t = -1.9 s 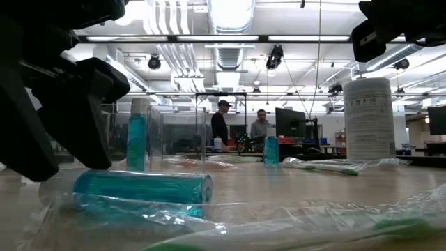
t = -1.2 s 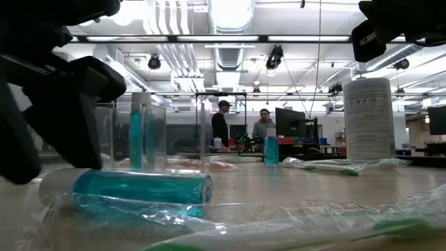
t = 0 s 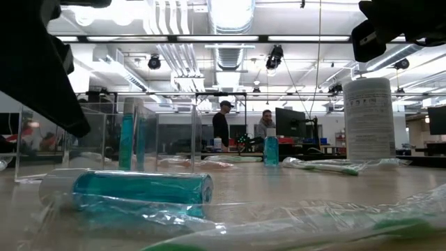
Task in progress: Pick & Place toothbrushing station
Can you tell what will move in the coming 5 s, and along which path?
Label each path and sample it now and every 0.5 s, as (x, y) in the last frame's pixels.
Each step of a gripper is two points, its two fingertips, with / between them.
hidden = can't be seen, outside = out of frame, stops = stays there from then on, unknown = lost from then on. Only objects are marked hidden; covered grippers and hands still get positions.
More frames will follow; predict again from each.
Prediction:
blue mouthwash bottle: (127, 190) (127, 190) (123, 193) (120, 195) (119, 196) (110, 178) (87, 96) (64, 15) (92, 29) (88, 65) (91, 84)
clear acrylic organizer: (109, 144) (109, 144) (109, 144) (109, 144) (109, 144) (109, 144) (109, 144) (109, 144) (109, 144) (102, 144) (100, 144)
robot's left gripper: (86, 129)/(81, 117) (95, 145)/(71, 143) (91, 173)/(60, 182) (72, 185)/(37, 197) (64, 192)/(43, 200) (59, 166)/(39, 170) (18, 40)/(4, 29) outside (64, 8)/outside (65, 48)/(68, 41) (70, 62)/(75, 57)

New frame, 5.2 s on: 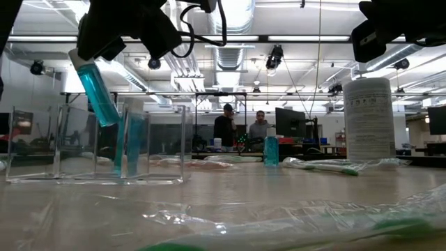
blue mouthwash bottle: (94, 87) (86, 117) (91, 133) (81, 135) (85, 135) stops
blue mouthwash bottle: (128, 137) (125, 137) (117, 137) stops
clear acrylic organizer: (100, 144) (90, 144) (82, 144) stops
robot's left gripper: (77, 65)/(82, 59) (69, 90)/(74, 86) (74, 88)/(80, 81) (97, 73)/(104, 65) (208, 2)/outside (240, 14)/outside (219, 30)/(223, 16) (178, 18)/(178, 1) (164, 21)/(163, 6) (153, 18)/(151, 3) (147, 20)/(144, 5)

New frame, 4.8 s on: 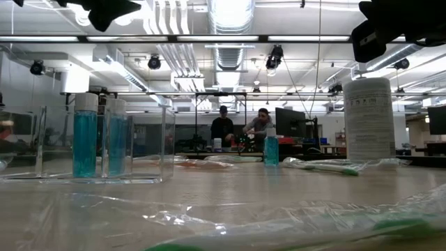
robot's right gripper: outside/(360, 5) outside/(360, 5) outside/(360, 5) outside/(360, 5) outside/(360, 5) (324, 31)/(323, 36) (294, 70)/(297, 75) (268, 111)/(276, 113) (269, 128)/(278, 129) (265, 131)/(273, 132) (263, 131)/(270, 131)

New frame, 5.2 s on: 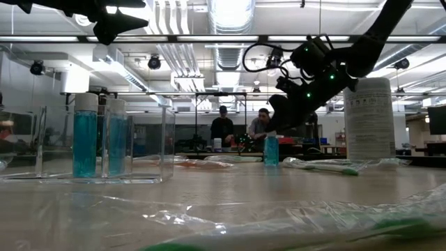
blue mouthwash bottle: (271, 148) (271, 148) (271, 148) (273, 146) (270, 138) (266, 130) (254, 99) (244, 66) (203, 44) (152, 36) (108, 47)
robot's right gripper: (265, 131)/(272, 132) (266, 131)/(274, 132) (261, 138)/(269, 138) (262, 138)/(269, 138) (264, 137)/(267, 137) (259, 125)/(262, 125) (247, 80)/(249, 84) (240, 47)/(239, 54) outside/(217, 1) outside/(145, 9) (94, 9)/(98, 20)

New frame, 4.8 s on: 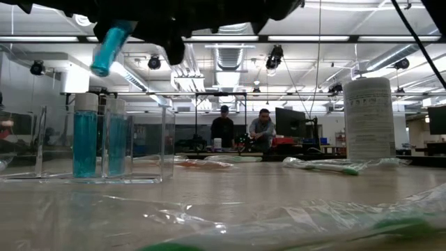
blue mouthwash bottle: (85, 135) (85, 135) (85, 135) (83, 135) (81, 135) (79, 135) (79, 135) (79, 135) (79, 135) (79, 135) (111, 136)
blue mouthwash bottle: (116, 137) (116, 137) (116, 137) (116, 137) (116, 137) (116, 137) (116, 137) (116, 137) (116, 137) (116, 137) (134, 137)
blue mouthwash bottle: (112, 46) (102, 49) (114, 66) (116, 61) (117, 56) (118, 52) (120, 56) (121, 60) (132, 61) (157, 86) (178, 103)
clear acrylic organizer: (82, 144) (82, 144) (82, 144) (82, 144) (82, 144) (82, 144) (82, 144) (82, 144) (82, 144) (82, 144) (102, 144)
robot's right gripper: (107, 13)/(110, 24) (97, 16)/(101, 25) (104, 38)/(108, 46) (104, 41)/(109, 50) (103, 35)/(107, 43) (115, 30)/(119, 39) (112, 30)/(116, 39) (110, 28)/(114, 37) (120, 34)/(124, 42) (141, 61)/(145, 68) (161, 81)/(164, 86)

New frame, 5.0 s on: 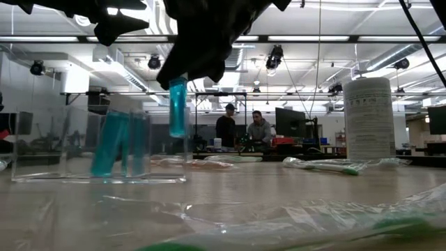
blue mouthwash bottle: (111, 136) (132, 137) (154, 137) (162, 137) stops
blue mouthwash bottle: (134, 137) (147, 138) (161, 138) (166, 138) stops
blue mouthwash bottle: (178, 103) (176, 78) (174, 54) (166, 53) (155, 67) (153, 71) (150, 110) (145, 136) stops
clear acrylic organizer: (102, 144) (122, 145) (141, 145) (148, 145) stops
robot's right gripper: (161, 81)/(164, 86) (188, 100)/(190, 104) (180, 58)/(182, 64) (143, 15)/(146, 23) (138, 43)/(142, 50) (138, 46)/(142, 52) (139, 47)/(143, 55) (139, 47)/(144, 56) (144, 36)/(149, 44) (160, 8)/(166, 16) outside

